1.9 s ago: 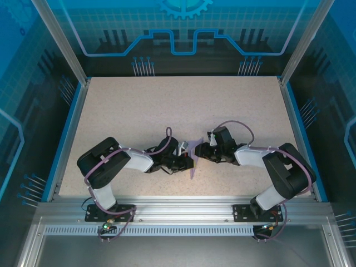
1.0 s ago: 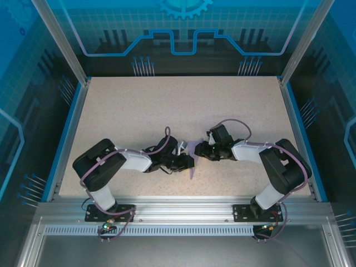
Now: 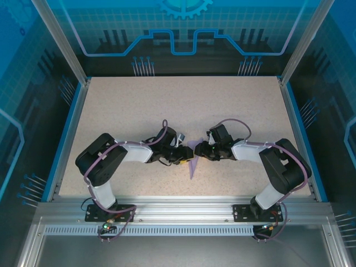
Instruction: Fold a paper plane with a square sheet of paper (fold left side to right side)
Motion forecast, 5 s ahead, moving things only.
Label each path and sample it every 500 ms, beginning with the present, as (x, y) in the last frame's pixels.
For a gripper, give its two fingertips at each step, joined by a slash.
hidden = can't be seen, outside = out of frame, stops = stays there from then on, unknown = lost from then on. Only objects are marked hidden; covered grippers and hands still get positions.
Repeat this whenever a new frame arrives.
robot's left gripper: (189, 160)/(194, 157) (192, 158)/(192, 158) (190, 159)/(191, 158) (191, 159)/(191, 159) (191, 159)/(191, 159) (190, 158)/(190, 158) (190, 158)/(190, 158) (188, 157)/(189, 157) (187, 155)/(189, 155) (193, 163)/(195, 163) (192, 166)/(195, 166)

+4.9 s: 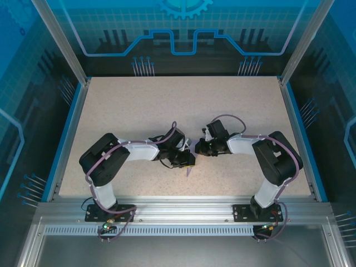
robot's right gripper: (196, 151)/(197, 152) (196, 152)/(197, 152) (197, 153)/(198, 154) (193, 156)/(193, 156) (192, 157)/(193, 157) (195, 153)/(196, 153) (198, 148)/(198, 148) (201, 141)/(202, 141) (206, 132)/(207, 133) (196, 149)/(197, 149) (193, 154)/(193, 154)

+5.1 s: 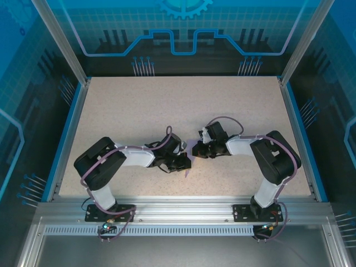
robot's left gripper: (190, 168)/(191, 168) (191, 169)/(193, 168) (189, 171)/(192, 171) (188, 171)/(190, 171) (187, 172)/(190, 171) (186, 173)/(187, 173) (182, 174)/(184, 173) (189, 172)/(191, 171) (188, 174)/(190, 173) (186, 175)/(188, 175) (182, 178)/(184, 178)

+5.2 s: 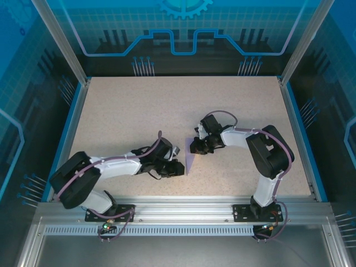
purple paper plane: (191, 151) (192, 150) (192, 148) (189, 149) (188, 155) (193, 155) (199, 156) (200, 156) (200, 155) (199, 155) (200, 144)
robot's left gripper: (180, 174)/(184, 173) (163, 154)/(174, 151) (161, 151)/(173, 148) (156, 150)/(169, 147) (153, 148)/(166, 145) (152, 149)/(166, 146) (151, 149)/(166, 146) (150, 149)/(166, 145) (150, 149)/(166, 145) stops
robot's right gripper: (191, 152)/(193, 152) (192, 144)/(202, 143) (194, 153)/(198, 152) (189, 145)/(189, 145) (196, 157)/(197, 158) (206, 158)/(209, 158) (202, 156)/(212, 155) (197, 165)/(206, 163) (197, 166)/(204, 165) (198, 165)/(200, 165) (201, 139)/(202, 139)

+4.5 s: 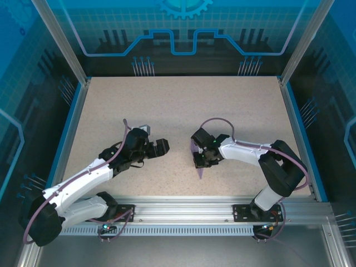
purple paper plane: (199, 155) (200, 144) (200, 132) (200, 120) stops
robot's left gripper: (149, 149)/(166, 145) (147, 147)/(165, 145) (146, 150)/(163, 148) (146, 150)/(164, 148) (146, 151)/(164, 149) (145, 148)/(163, 145) (131, 137)/(150, 132) (117, 129)/(138, 127) (121, 128)/(141, 130) (122, 124)/(141, 128) (117, 123)/(135, 124)
robot's right gripper: (198, 165)/(200, 165) (201, 139)/(202, 139) (202, 128)/(204, 128) (200, 130)/(203, 130) (200, 130)/(204, 130) (201, 129)/(206, 129) (214, 128)/(224, 127) (241, 133)/(261, 136) (238, 136)/(257, 135) (233, 130)/(251, 128) (230, 124)/(249, 121)

